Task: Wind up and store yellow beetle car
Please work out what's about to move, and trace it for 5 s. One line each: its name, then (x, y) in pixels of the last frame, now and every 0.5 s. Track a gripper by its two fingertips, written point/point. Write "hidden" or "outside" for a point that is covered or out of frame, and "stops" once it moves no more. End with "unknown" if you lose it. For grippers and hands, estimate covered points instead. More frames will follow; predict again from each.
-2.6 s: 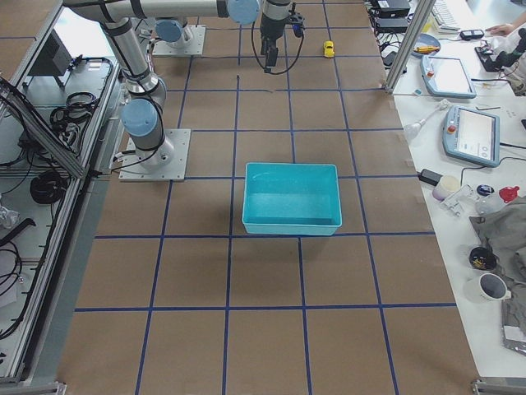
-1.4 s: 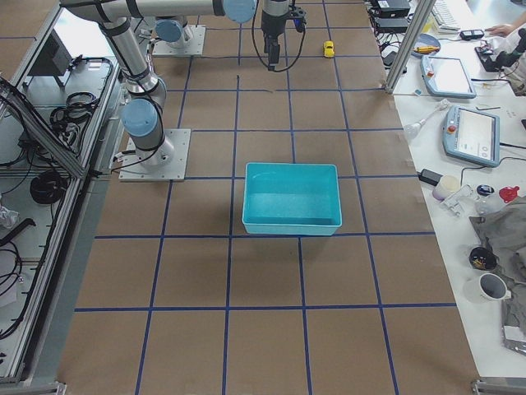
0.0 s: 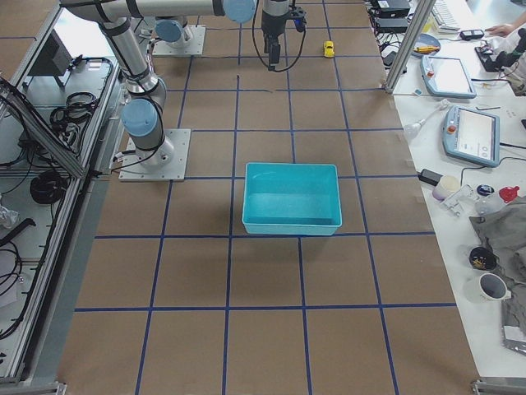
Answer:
robot's left gripper: outside outside outside/(289, 2) (310, 17)/(298, 24) (332, 37)/(315, 39) (338, 44)/(321, 44) (338, 46)/(322, 46) (337, 49)/(322, 49) stops

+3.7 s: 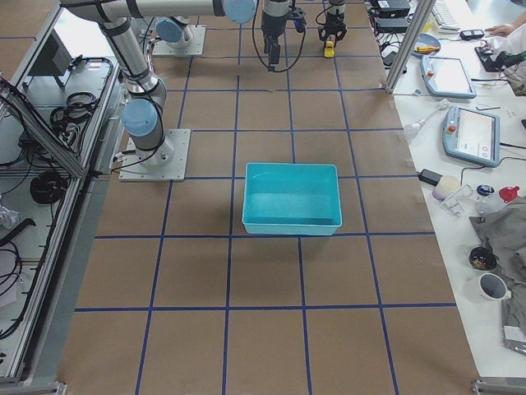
yellow beetle toy car: (329, 49) (329, 49) (329, 49) (330, 49) (329, 45) (329, 42) (328, 38) (327, 34) (327, 39) (326, 45) (326, 68)
robot's left gripper: (335, 49)/(324, 49) (334, 50)/(326, 50) (334, 50)/(326, 50) (333, 50)/(326, 50) (333, 47)/(325, 47) (333, 43)/(325, 43) (332, 39)/(324, 39) (331, 34)/(323, 34) (330, 34)/(323, 33) (334, 30)/(321, 30) (336, 28)/(320, 28)

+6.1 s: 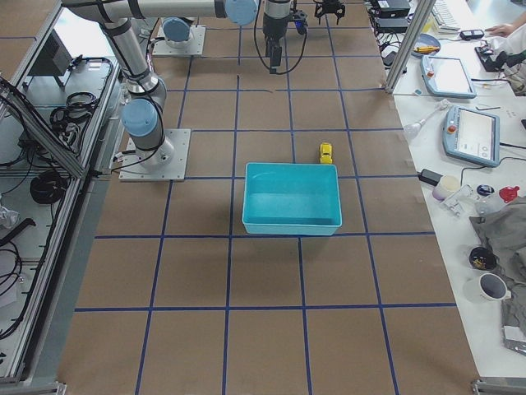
yellow beetle toy car: (326, 153) (326, 157) (326, 162) (326, 165) (326, 165) (326, 165) (326, 165) (326, 165) (326, 165) (327, 160) (328, 153)
robot's left gripper: (336, 28)/(320, 28) (337, 26)/(321, 26) (339, 11)/(323, 15) outside/(319, 3) outside outside stops
robot's right gripper: (269, 58)/(272, 74) (269, 59)/(273, 74) (278, 67)/(286, 83) (289, 87)/(306, 99) (305, 118)/(327, 126) (315, 139)/(338, 144) (316, 152)/(338, 157) (314, 158)/(335, 163) (314, 161)/(335, 166) (317, 164)/(331, 167) (322, 159)/(333, 161)

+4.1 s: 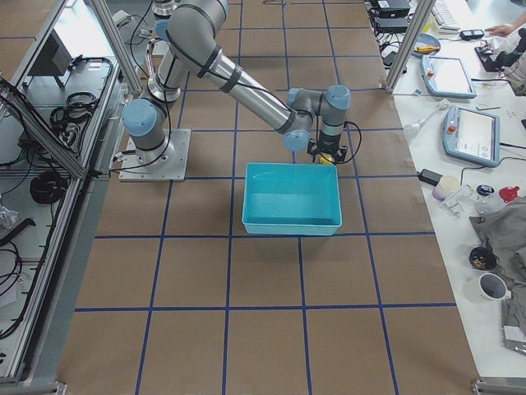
yellow beetle toy car: (326, 165) (327, 158) (328, 151) (328, 147) (319, 160) (310, 173) (297, 187) (291, 194) (288, 199) stops
robot's right gripper: (314, 162)/(335, 167) (319, 164)/(330, 167) (325, 154)/(336, 156) (324, 140)/(335, 142) (313, 140)/(325, 142) (303, 168)/(316, 170) (289, 185)/(302, 188) (284, 194)/(296, 197) (282, 195)/(294, 199) (282, 191)/(300, 195) (283, 168)/(308, 175)

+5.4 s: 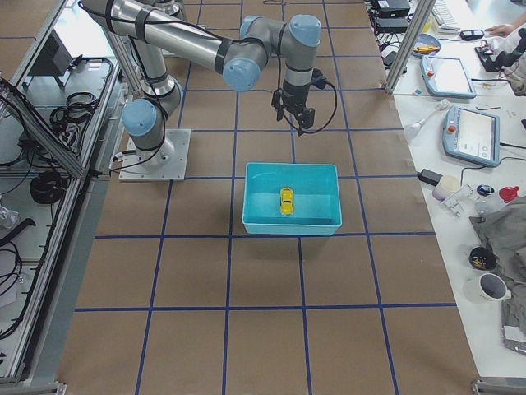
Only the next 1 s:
robot's right gripper: (280, 122)/(300, 135) (283, 75)/(290, 93) (277, 52)/(280, 69)

